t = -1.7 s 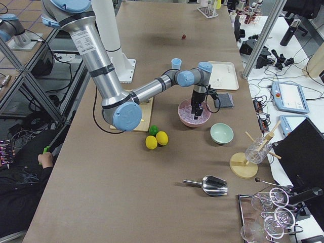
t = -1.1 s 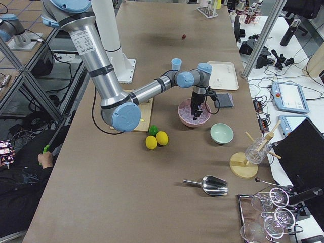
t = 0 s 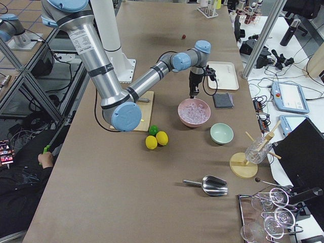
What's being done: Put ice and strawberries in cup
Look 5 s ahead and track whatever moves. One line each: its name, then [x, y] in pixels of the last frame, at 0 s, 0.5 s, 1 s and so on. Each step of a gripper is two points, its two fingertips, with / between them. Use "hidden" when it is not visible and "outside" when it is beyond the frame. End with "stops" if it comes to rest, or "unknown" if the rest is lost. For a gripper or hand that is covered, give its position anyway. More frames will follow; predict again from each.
clear ice cube: [192, 97] [181, 73] [176, 61] [175, 57] hidden hidden hidden hidden hidden hidden hidden
left gripper (near arm): [192, 98]/[193, 96] [181, 74]/[181, 72] [176, 62]/[176, 60] [175, 58]/[176, 56] [174, 60]/[175, 58] [173, 62]/[175, 60] [174, 66]/[176, 64] [177, 72]/[178, 70] [183, 84]/[185, 81] [185, 89]/[187, 86] [185, 90]/[187, 88]
right gripper (far arm): outside outside outside outside outside outside outside outside [184, 21]/[183, 19] [184, 26]/[183, 24] [183, 34]/[183, 31]

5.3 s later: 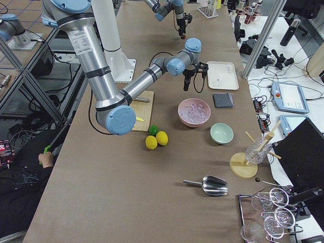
red strawberry: [184, 36] [184, 36] [187, 32] [190, 27] [183, 41] [178, 51] [176, 53] hidden hidden hidden hidden
left gripper (near arm): [185, 91]/[187, 89] [186, 91]/[187, 88] [186, 90]/[187, 88] [186, 90]/[187, 88] [186, 91]/[187, 88] [186, 91]/[187, 88] [187, 91]/[188, 88] [189, 95]/[190, 93] [191, 99]/[192, 97] [191, 116]/[192, 113] [187, 154]/[188, 151]
right gripper (far arm): [183, 38]/[183, 36] [184, 38]/[184, 35] [187, 34]/[186, 31] [190, 28]/[190, 26] [183, 42]/[183, 40] [178, 52]/[177, 50] [177, 53]/[176, 51] [182, 46]/[181, 44] [187, 40]/[186, 37] [192, 30]/[192, 27] [198, 14]/[198, 11]

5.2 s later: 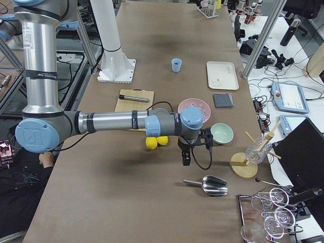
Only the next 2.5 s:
left gripper (near arm): [186, 166]/[186, 162] [180, 180]/[180, 177] [175, 190]/[176, 186] [174, 189]/[175, 185] [173, 189]/[174, 185] [170, 188]/[171, 184]

